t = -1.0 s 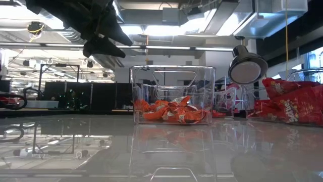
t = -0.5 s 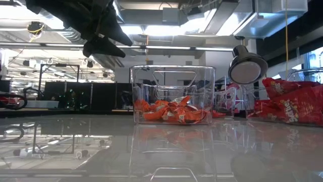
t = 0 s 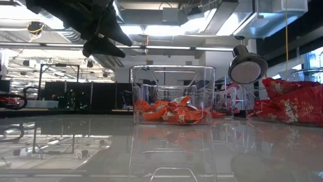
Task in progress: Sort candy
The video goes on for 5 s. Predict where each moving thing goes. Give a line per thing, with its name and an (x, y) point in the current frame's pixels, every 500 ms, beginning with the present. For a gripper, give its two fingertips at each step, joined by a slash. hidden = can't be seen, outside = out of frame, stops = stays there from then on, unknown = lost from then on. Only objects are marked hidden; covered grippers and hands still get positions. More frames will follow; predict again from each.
robot's left gripper: (125, 55)/(131, 45) (125, 55)/(131, 45) (124, 56)/(131, 46) (118, 42)/(120, 32) (95, 32)/(95, 31) (93, 44)/(93, 43) (90, 41)/(90, 40) (86, 43)/(86, 43) (85, 43)/(84, 42) stops
robot's right gripper: outside outside (296, 55)/(297, 55) (278, 31)/(275, 39) (235, 1)/(234, 3) (228, 6)/(226, 9) (238, 25)/(237, 28) (239, 37)/(238, 39) (247, 44)/(246, 46) (251, 51)/(250, 52) (251, 52)/(250, 54)

